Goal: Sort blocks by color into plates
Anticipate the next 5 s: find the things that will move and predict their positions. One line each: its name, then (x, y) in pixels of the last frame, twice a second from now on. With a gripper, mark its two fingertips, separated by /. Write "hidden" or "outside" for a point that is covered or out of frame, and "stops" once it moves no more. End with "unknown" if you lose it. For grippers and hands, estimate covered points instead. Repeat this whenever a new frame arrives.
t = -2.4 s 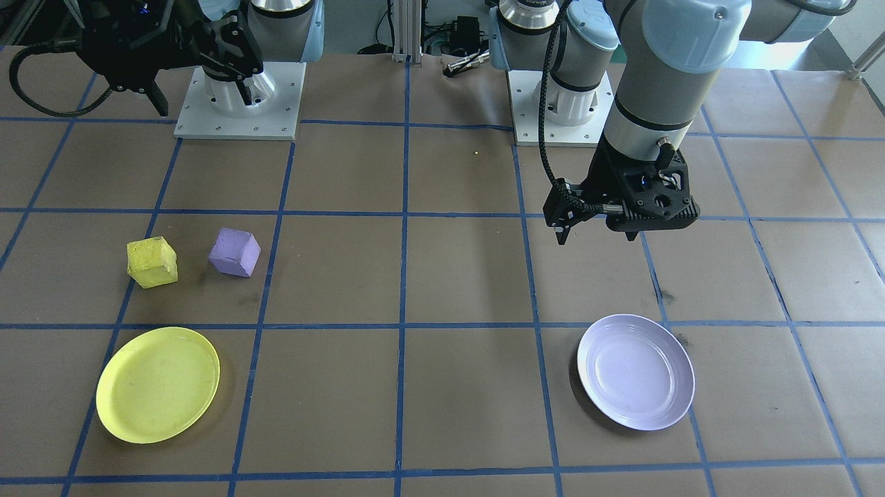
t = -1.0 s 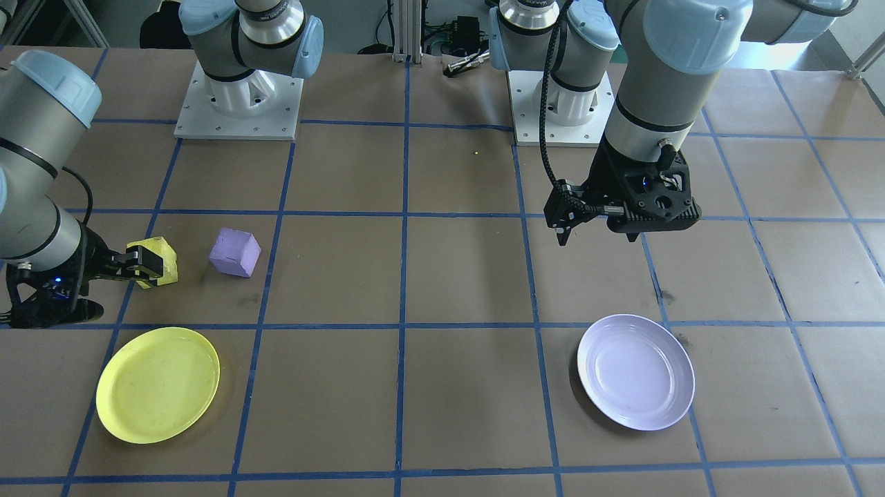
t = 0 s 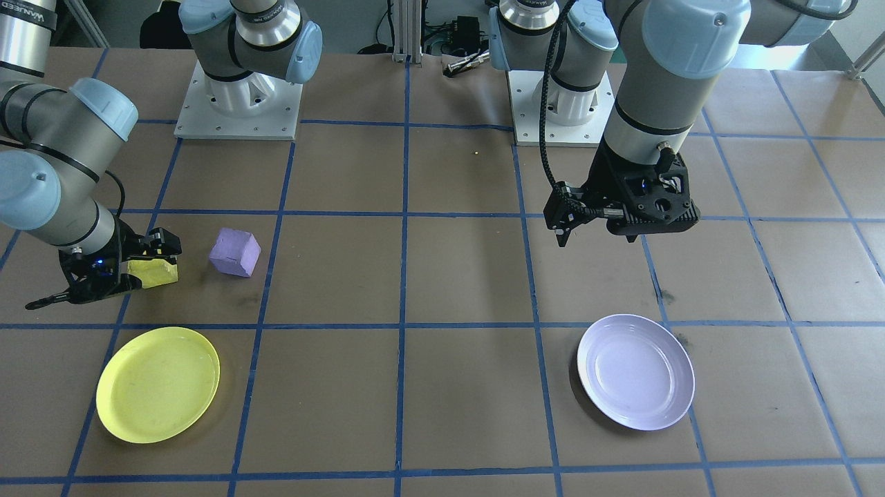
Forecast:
yellow block: (152, 261) (154, 262) (156, 263) (134, 275) (120, 298) (132, 339) (144, 380) stops
robot's right gripper: (173, 261)/(119, 274) (174, 251)/(134, 261) (163, 248)/(144, 253) (140, 256)/(140, 256) (107, 286)/(107, 286) (140, 350)/(129, 351) (170, 365)/(111, 368) (166, 347)/(105, 349) (207, 301)/(148, 290) (245, 270)/(195, 257) (257, 261)/(210, 249)

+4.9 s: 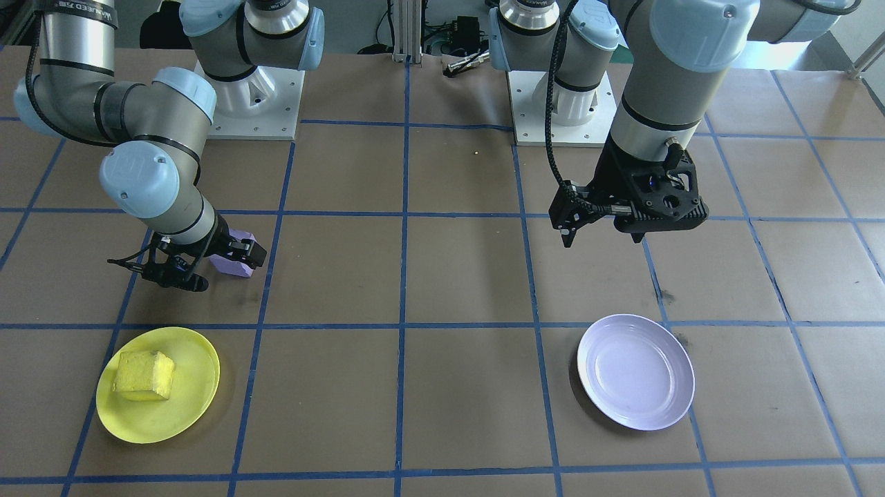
purple block: (235, 251) (239, 261) (242, 270) (278, 279) (377, 287) (412, 287) (438, 285) (464, 283) stops
robot's left gripper: (632, 238)/(568, 242) (632, 238)/(568, 243) (632, 239)/(568, 243) (631, 240)/(567, 244) (630, 236)/(566, 241) (630, 237)/(567, 242) (629, 242)/(566, 247) (629, 244)/(566, 249) (604, 259)/(544, 264) (527, 260)/(474, 271) (501, 264)/(449, 273)
robot's right gripper: (254, 264)/(206, 252) (243, 253)/(234, 251) (247, 257)/(243, 256) (267, 275)/(262, 274) (372, 283)/(368, 282) (460, 269)/(433, 265) (479, 270)/(431, 259) (474, 276)/(423, 267) (411, 282)/(354, 279) (315, 226)/(250, 225) (293, 132)/(221, 133)

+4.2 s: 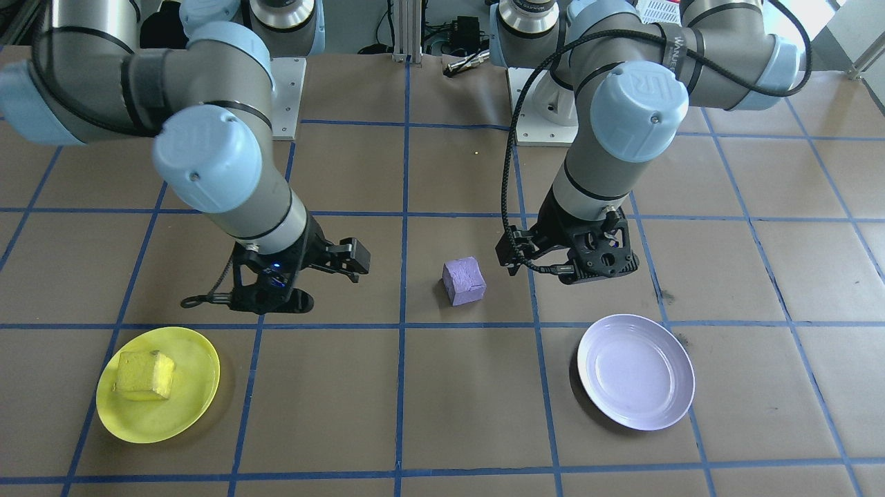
purple block: (463, 280) (463, 280) (463, 280) (463, 280) (464, 281) (485, 284) (538, 291) (620, 327) (667, 360) (660, 373) (654, 382)
robot's left gripper: (568, 261)/(512, 270) (510, 260)/(457, 271) (490, 267)/(440, 274) (486, 273)/(438, 278) (467, 281)/(454, 282) (462, 288)/(462, 288) (515, 285)/(515, 285) (629, 324)/(629, 324) (687, 365)/(644, 362) (687, 375)/(633, 372) (691, 342)/(633, 343)
robot's right gripper: (355, 275)/(295, 274) (299, 166)/(229, 166) (291, 124)/(219, 126) (282, 129)/(208, 129) stops

